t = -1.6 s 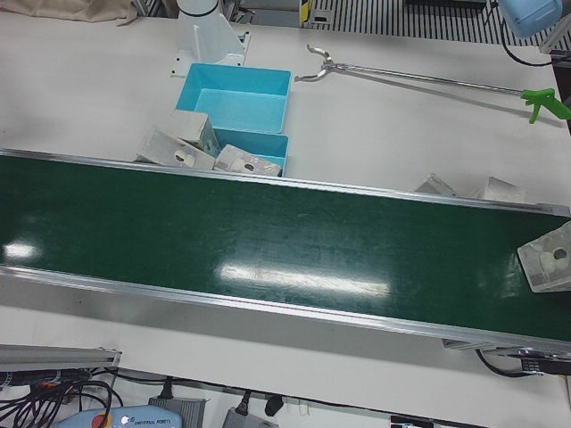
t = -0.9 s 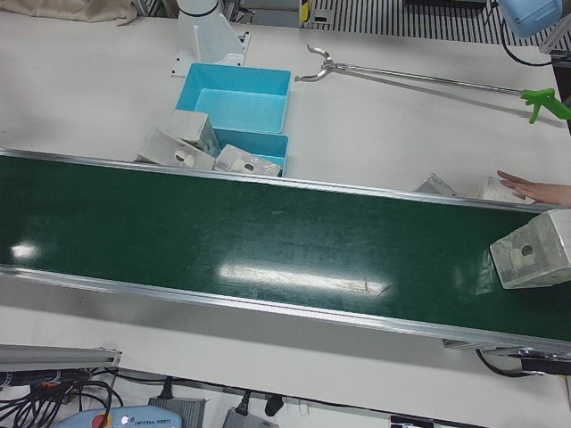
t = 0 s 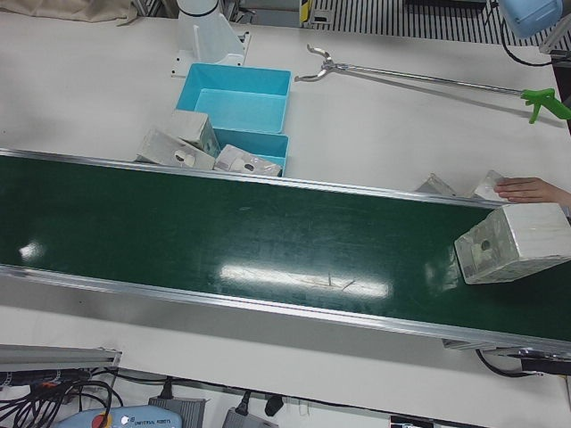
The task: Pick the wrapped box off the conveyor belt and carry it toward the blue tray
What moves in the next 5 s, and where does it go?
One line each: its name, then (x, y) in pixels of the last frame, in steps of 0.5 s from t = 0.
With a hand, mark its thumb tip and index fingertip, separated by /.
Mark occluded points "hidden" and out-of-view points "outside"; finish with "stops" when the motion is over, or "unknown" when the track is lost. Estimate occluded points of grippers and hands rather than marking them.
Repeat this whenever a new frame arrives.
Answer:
large wrapped white box: (514, 243) (491, 241) (468, 238) (445, 236) (423, 233) (401, 230) (378, 227) (355, 224) (332, 222) (310, 219) (288, 216)

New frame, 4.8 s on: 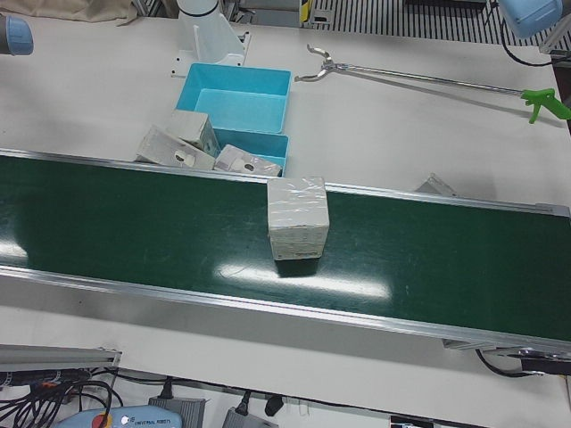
large wrapped white box: (298, 218) (275, 215) (252, 212) (230, 210) (208, 207) (187, 205) (167, 203) (147, 201) (131, 199) (117, 194) (131, 152)
five-fingered robot hand: outside outside outside outside outside (45, 145)/(26, 221) (66, 146)/(49, 225) (97, 148)/(80, 230) (112, 158)/(106, 234) (125, 165)/(129, 235) (139, 131)/(136, 193)

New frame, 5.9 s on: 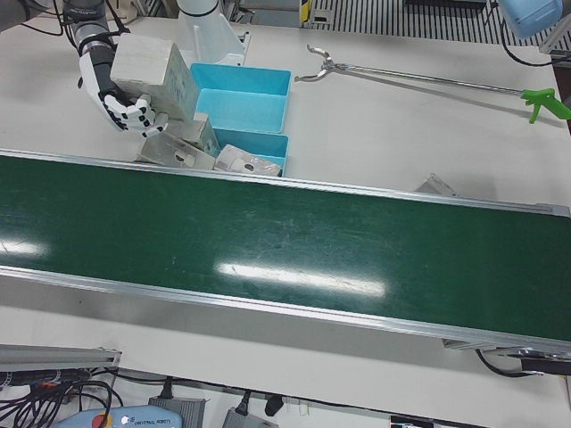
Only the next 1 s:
large wrapped white box: (155, 78) (204, 110) (252, 143)
five-fingered robot hand: (165, 69)/(148, 119) (178, 71)/(169, 134) (191, 74)/(189, 148)

